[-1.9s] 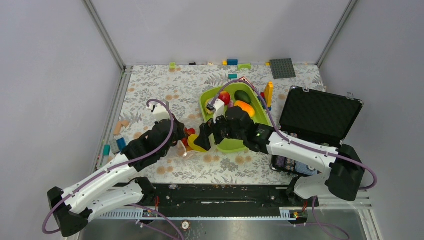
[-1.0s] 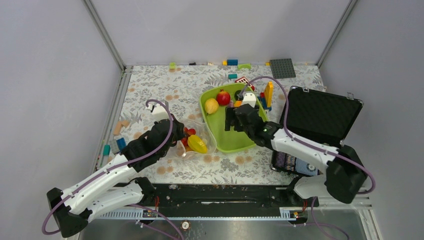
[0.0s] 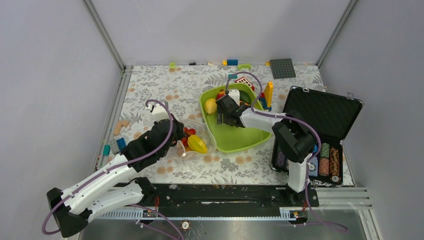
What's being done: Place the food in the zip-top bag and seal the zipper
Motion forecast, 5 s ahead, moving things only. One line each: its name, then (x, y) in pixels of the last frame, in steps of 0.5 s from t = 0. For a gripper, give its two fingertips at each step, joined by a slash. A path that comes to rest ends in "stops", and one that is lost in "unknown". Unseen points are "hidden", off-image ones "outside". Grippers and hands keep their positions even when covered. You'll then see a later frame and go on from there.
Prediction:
purple eggplant: hidden hidden hidden (224, 102) (204, 124) (200, 138) (202, 138) (199, 135) hidden (198, 142) (198, 143)
robot's left gripper: (182, 124)/(182, 124) (182, 124)/(182, 124) (182, 124)/(182, 124) (182, 124)/(182, 124) (182, 124)/(182, 124) (182, 124)/(182, 124) (188, 125)/(189, 125) (197, 127)/(198, 127) (196, 127)/(196, 127) (191, 126)/(192, 126) (188, 125)/(188, 125)
robot's right gripper: (223, 119)/(238, 119) (226, 120)/(235, 120) (228, 115)/(237, 115) (222, 116)/(230, 113) (209, 138)/(212, 132) (210, 152)/(213, 145) (210, 150)/(214, 143) (201, 143)/(208, 140) (194, 139)/(205, 136) (196, 134)/(211, 128) (216, 117)/(233, 110)

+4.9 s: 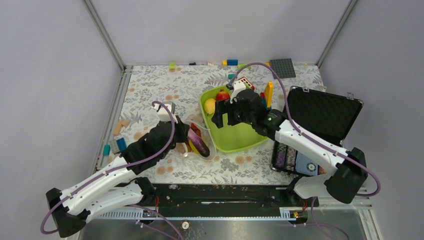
orange mango: hidden hidden (244, 109) (245, 110) (245, 111) (240, 112) (227, 112) (209, 132) (200, 139) (196, 141) (194, 142)
robot's right gripper: (212, 119)/(229, 113) (228, 111)/(242, 100) (234, 114)/(244, 99) (239, 118)/(248, 104) (239, 117)/(247, 105) (237, 116)/(243, 108) (220, 119)/(227, 112) (202, 139)/(205, 131) (195, 146)/(199, 138) (190, 144)/(195, 136) (188, 149)/(194, 142)

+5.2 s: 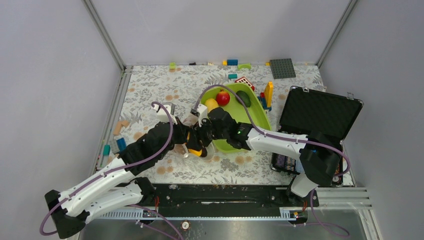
orange mango: (193, 143) (191, 144) (188, 145) (179, 151) stops
red and yellow pomegranate: (223, 98) (223, 98) (223, 98) (223, 98) (223, 98) (223, 98) (223, 98) (223, 98) (223, 98) (225, 100) (230, 105)
robot's right gripper: (186, 146)/(192, 139) (183, 140)/(192, 134) (180, 146)/(191, 135) (184, 149)/(196, 136) (211, 122)/(228, 112) (220, 105)/(237, 105) (217, 97)/(234, 98) (217, 94)/(233, 98) (217, 94)/(231, 99) (218, 95)/(230, 99) (226, 97)/(239, 99)

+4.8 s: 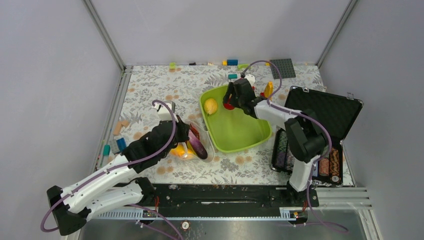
cluster of small red fruits: (193, 135) (193, 132) (195, 131) (196, 130) (196, 130) hidden hidden (195, 132) (190, 132) (184, 133) (184, 133)
red and yellow pomegranate: (229, 103) (231, 111) (219, 125) (205, 137) (197, 141) (197, 142) (197, 142) (195, 144) (190, 145) (185, 146) (185, 147)
robot's left gripper: (188, 125)/(189, 125) (189, 122)/(190, 122) (193, 121)/(194, 121) (193, 121)/(194, 121) (195, 123)/(195, 123) (194, 123)/(195, 123) (194, 124)/(194, 124) (194, 123)/(194, 123) (189, 122)/(189, 122) (179, 121)/(179, 121) (178, 121)/(178, 121)
robot's right gripper: (225, 98)/(237, 101) (225, 108)/(237, 108) (216, 127)/(223, 119) (202, 141)/(208, 132) (188, 142)/(196, 134) (186, 142)/(196, 134) (185, 143)/(197, 133) (191, 143)/(203, 131) (201, 137)/(214, 126) (215, 114)/(231, 114) (207, 101)/(223, 105)

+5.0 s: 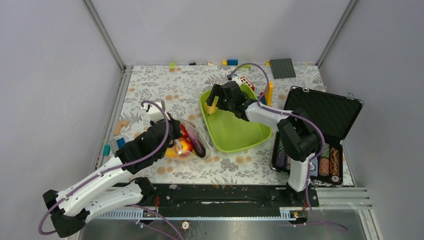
yellow pear: (211, 106) (211, 106) (213, 107) (213, 108) (212, 111) (201, 125) (192, 136) (191, 130) (192, 131) (191, 131) (188, 132)
robot's right gripper: (207, 101)/(222, 105) (206, 105)/(221, 109) (208, 107)/(219, 110) (216, 110)/(227, 113) (209, 115)/(219, 114) (196, 135)/(203, 126) (191, 146)/(198, 137) (185, 138)/(195, 133) (183, 137)/(194, 135) (182, 137)/(196, 133) (185, 140)/(198, 133)

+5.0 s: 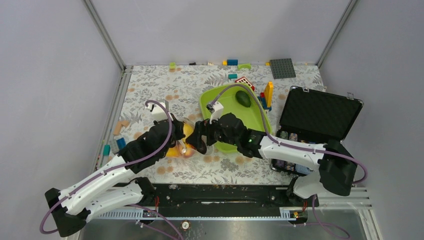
dark green avocado: (243, 99) (243, 99) hidden hidden hidden hidden hidden hidden (206, 138) (193, 143) (192, 144)
robot's right gripper: (186, 139)/(200, 132) (210, 122)/(227, 115) (227, 102)/(242, 92) (234, 103)/(244, 91) (235, 103)/(244, 91) (238, 104)/(246, 93) (240, 103)/(246, 95) (229, 101)/(240, 95) (200, 143)/(204, 133) (190, 146)/(195, 136) (184, 146)/(190, 136)

